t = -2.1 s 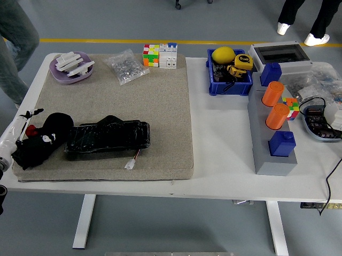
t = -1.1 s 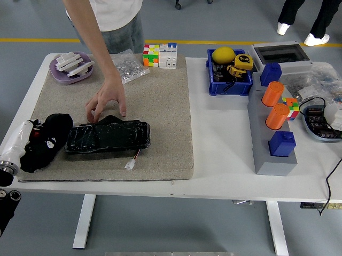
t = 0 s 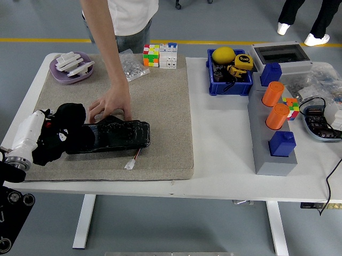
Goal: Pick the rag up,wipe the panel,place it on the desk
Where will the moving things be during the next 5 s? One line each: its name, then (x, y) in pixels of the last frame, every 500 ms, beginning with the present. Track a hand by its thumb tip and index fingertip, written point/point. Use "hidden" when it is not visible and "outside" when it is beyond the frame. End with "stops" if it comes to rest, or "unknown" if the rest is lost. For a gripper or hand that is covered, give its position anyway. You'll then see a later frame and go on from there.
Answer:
black rag: (60, 134) (79, 134) (103, 134) (124, 138) (142, 144) (125, 138) (103, 135) (82, 135) (72, 136) (82, 134) (111, 138)
white and black robot hand: (48, 129)/(55, 117) (68, 130)/(74, 117) (95, 128)/(103, 115) (117, 133)/(126, 119) (137, 139)/(148, 126) (117, 132)/(126, 118) (94, 130)/(102, 117) (70, 130)/(77, 117) (58, 131)/(64, 118) (68, 129)/(74, 116) (102, 132)/(110, 119)
human hand on the right: outside outside outside outside outside outside outside outside (178, 36)/(182, 43) (178, 86)/(186, 93) (179, 87)/(186, 94)

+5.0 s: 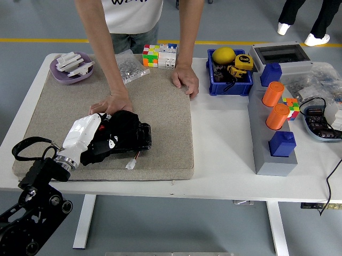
black rag: (111, 138) (133, 143) (132, 142) (113, 138) (89, 135) (72, 135) (81, 133) (107, 134) (129, 139) (130, 140) (110, 134)
white and black robot hand: (102, 132)/(110, 119) (126, 138)/(136, 125) (125, 136)/(135, 123) (104, 132)/(112, 119) (77, 130)/(84, 117) (57, 130)/(63, 118) (68, 128)/(74, 115) (97, 128)/(105, 115) (122, 133)/(131, 120) (122, 134)/(132, 121) (100, 128)/(108, 115)

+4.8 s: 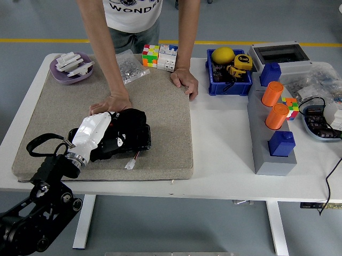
black rag: (119, 135) (96, 132) (67, 133) (45, 136) (39, 140) stops
white and black robot hand: (110, 130)/(119, 116) (85, 125)/(92, 113) (57, 128)/(63, 116) (34, 132)/(39, 120) (27, 136)/(34, 122) (33, 130)/(29, 110) (43, 111)/(27, 90) (39, 86)/(41, 80) (31, 85)/(32, 81) (30, 80)/(28, 75) (19, 73)/(18, 67)
human hand on the left: (129, 119)/(101, 120) (128, 120)/(101, 120) (129, 120)/(101, 120) (127, 113)/(100, 118) (124, 103)/(99, 114) outside outside outside outside outside outside
human hand on the right: (178, 87)/(186, 93) (178, 87)/(186, 93) (179, 87)/(186, 93) (179, 88)/(186, 94) (155, 62)/(161, 68) (118, 22)/(122, 27) outside outside outside outside outside

